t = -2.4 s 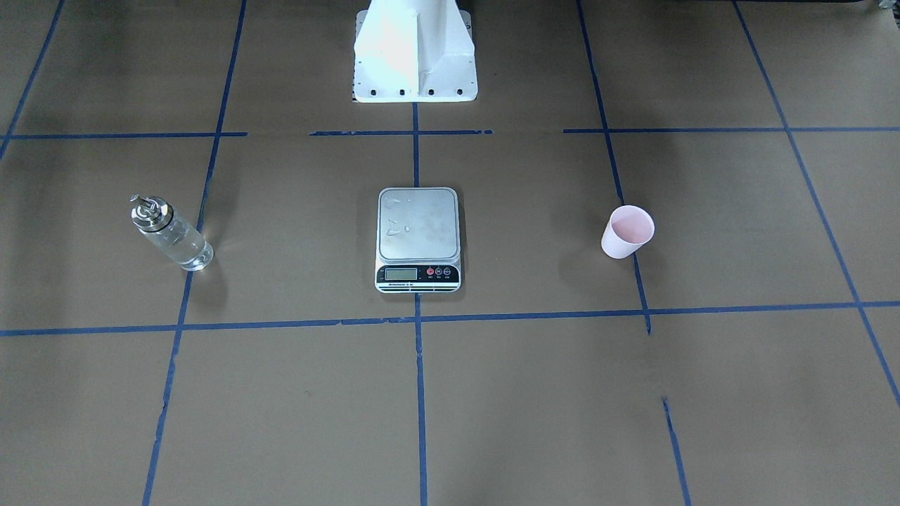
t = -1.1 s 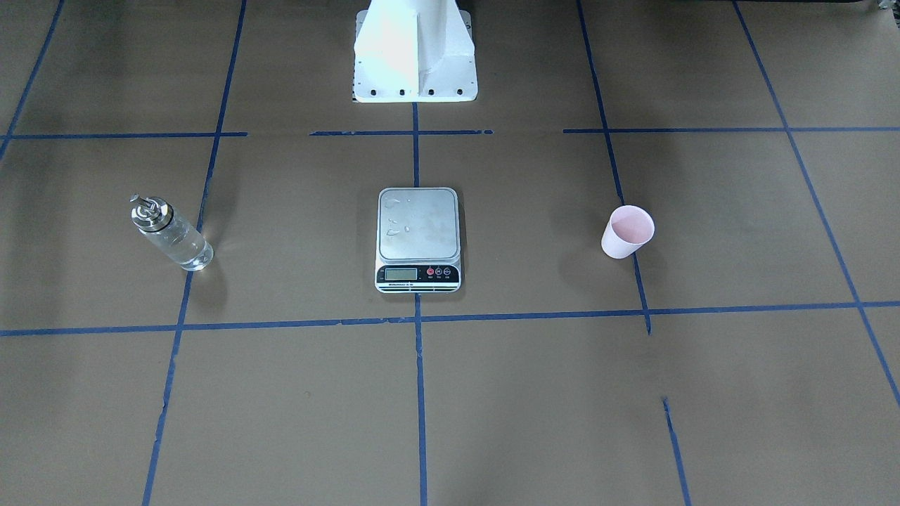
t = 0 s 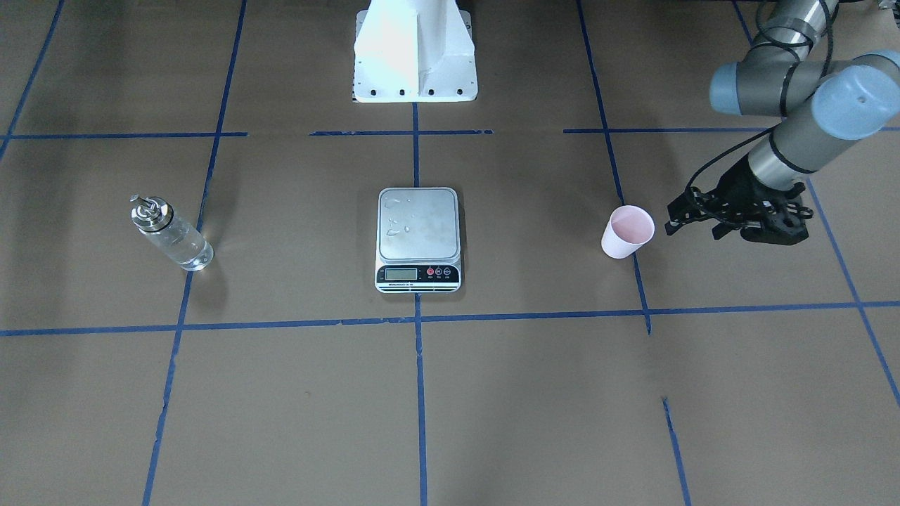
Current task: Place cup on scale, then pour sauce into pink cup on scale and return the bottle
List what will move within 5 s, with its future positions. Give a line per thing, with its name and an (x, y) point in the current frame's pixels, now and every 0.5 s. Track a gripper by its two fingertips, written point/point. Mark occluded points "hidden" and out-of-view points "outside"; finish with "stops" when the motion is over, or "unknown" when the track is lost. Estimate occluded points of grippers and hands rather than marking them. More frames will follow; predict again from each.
pink cup: (627, 232) (627, 232) (622, 231) (595, 226) (534, 218) (472, 209) (422, 203) (421, 209) stops
robot's left gripper: (712, 237)/(669, 232) (668, 228)/(626, 224) (652, 227)/(622, 223) (619, 230)/(618, 230) (527, 225)/(525, 226) (464, 199)/(462, 199) (440, 197)/(439, 197) (438, 202)/(436, 202) (441, 204)/(432, 205) (445, 203)/(423, 203) (504, 178)/(469, 175)

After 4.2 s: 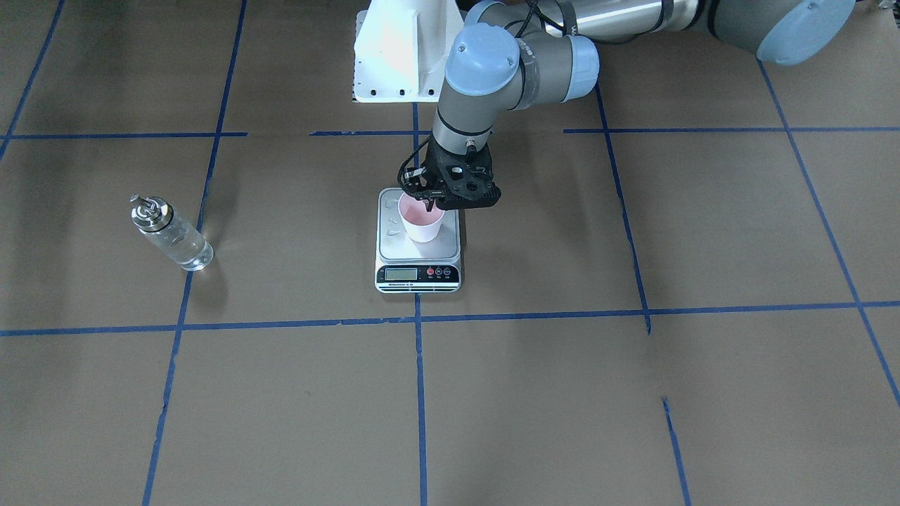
robot's left gripper: (443, 205)/(427, 206) (456, 198)/(425, 198) (528, 176)/(492, 172) (550, 181)/(513, 177) (556, 184)/(518, 181) (580, 192)/(543, 191) (584, 195)/(547, 194) (586, 201)/(549, 200) stops
robot's right gripper: outside outside (7, 257)/outside (89, 199)/(42, 219) (153, 163)/(106, 183) (191, 182)/(141, 195) (209, 196)/(159, 203) (208, 222)/(160, 225) (203, 231)/(153, 233) (205, 236)/(152, 236) (210, 247)/(157, 247)

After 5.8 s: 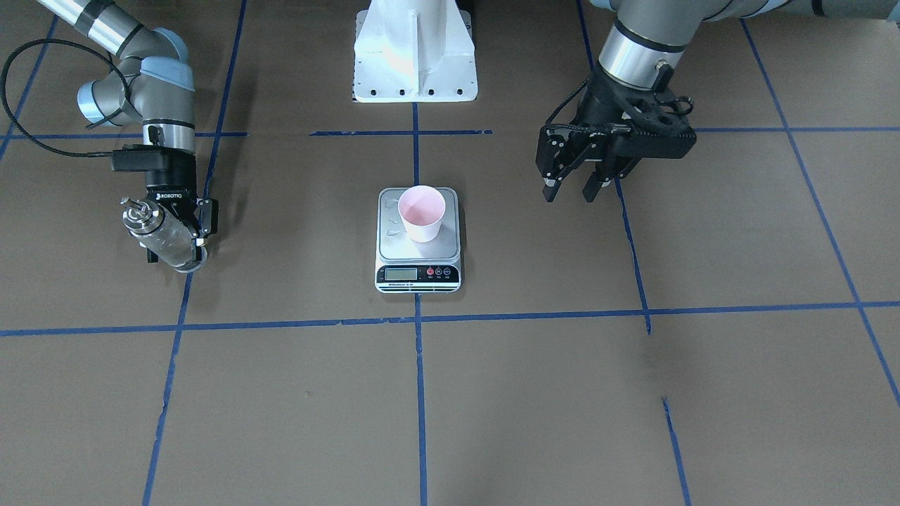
clear glass bottle with metal spout: (165, 236) (194, 227) (223, 219) (252, 210) (268, 208) (283, 207) (298, 205) (308, 202) (317, 199) stops
robot's right gripper: (196, 260)/(152, 261) (198, 258)/(160, 259) (221, 245)/(179, 247) (272, 244)/(230, 245) (291, 248)/(253, 243) (288, 243)/(256, 232) (283, 235)/(261, 223) (297, 227)/(280, 216) (304, 225)/(289, 214) stops

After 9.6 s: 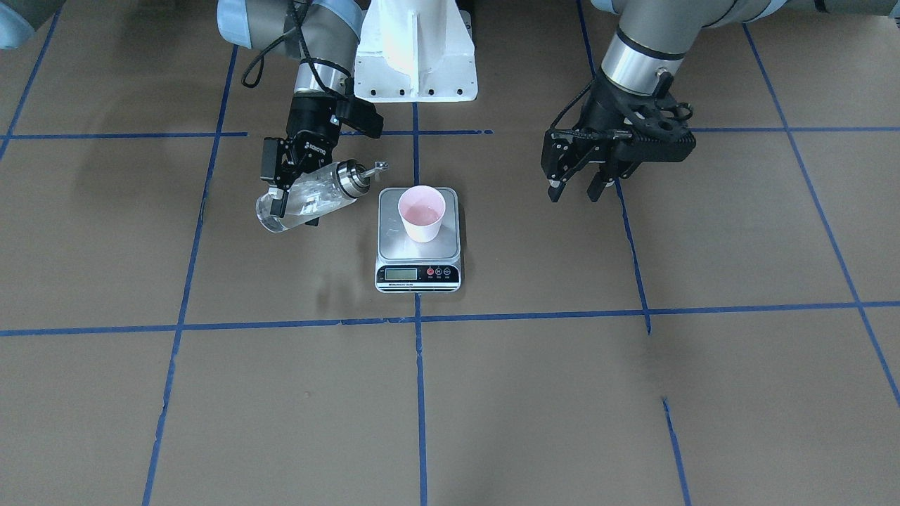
clear glass bottle with metal spout: (314, 195) (270, 204) (227, 213) (192, 222) (183, 232) stops
robot's right gripper: (308, 225)/(279, 217) (283, 233)/(246, 226) (234, 237)/(191, 231) (221, 253)/(182, 251) (212, 261)/(174, 259) (206, 266)/(169, 263) (205, 266)/(167, 263) (205, 266)/(168, 263) (204, 266)/(167, 263) (204, 263)/(168, 260) (209, 257)/(159, 254)

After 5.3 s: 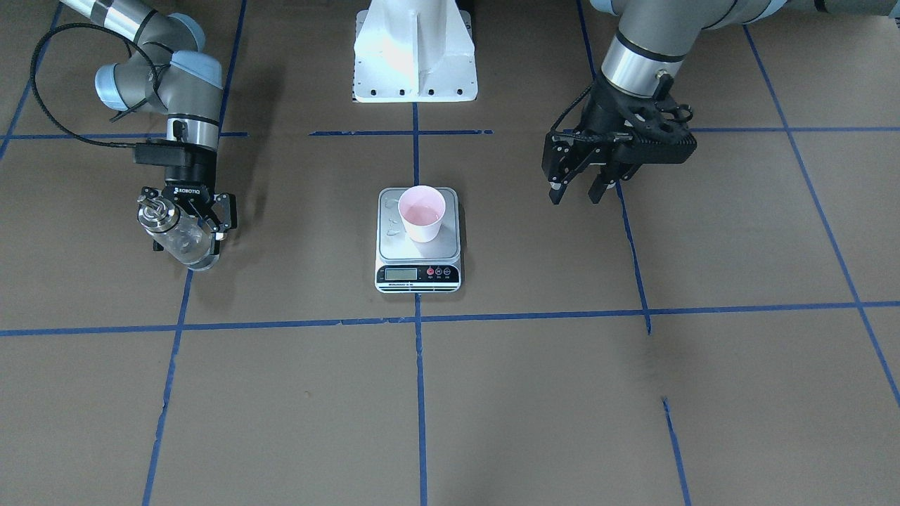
robot's left gripper: (590, 200)/(554, 200) (591, 199)/(554, 199) (593, 199)/(554, 199) (604, 207)/(565, 205) (679, 240)/(635, 236) (794, 296)/(744, 289) (891, 322)/(845, 311) outside/(894, 288) outside outside/(857, 254) outside/(872, 237)
robot's right gripper: (212, 254)/(161, 251) (211, 233)/(159, 232) (201, 212)/(151, 213) (157, 199)/(106, 202) (62, 219)/(3, 225) outside outside outside outside outside outside

